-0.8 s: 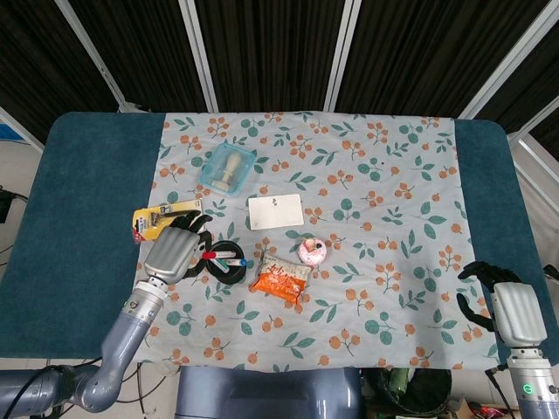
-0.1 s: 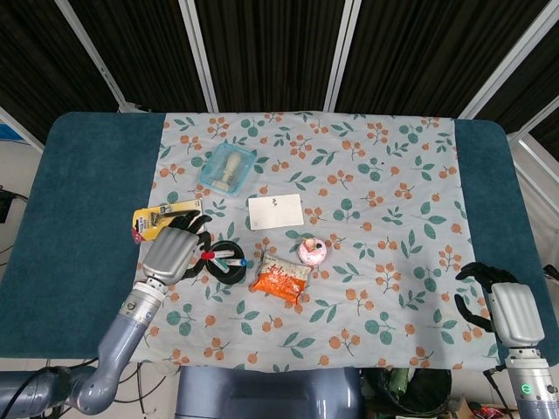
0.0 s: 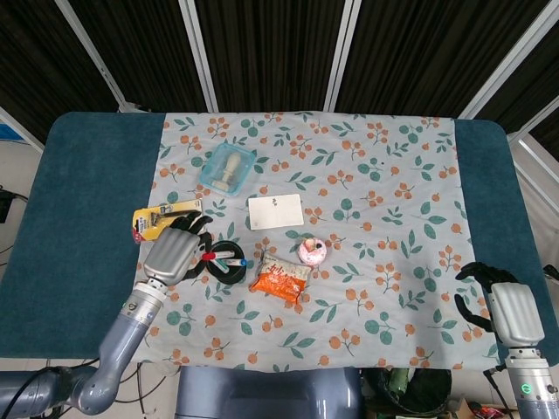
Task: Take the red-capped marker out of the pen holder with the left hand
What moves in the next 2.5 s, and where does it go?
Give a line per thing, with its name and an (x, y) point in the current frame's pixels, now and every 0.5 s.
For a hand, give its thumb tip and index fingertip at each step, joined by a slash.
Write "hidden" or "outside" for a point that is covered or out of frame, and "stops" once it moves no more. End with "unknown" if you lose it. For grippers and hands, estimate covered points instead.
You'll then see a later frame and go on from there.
red-capped white marker: (218, 255) (219, 255) (218, 242) (180, 245) (156, 247) (183, 245)
left robot hand: (204, 260)/(208, 250) (206, 261)/(210, 250) (205, 244)/(208, 234) (169, 242)/(171, 230) (140, 241)/(140, 220) (139, 244)/(139, 193)

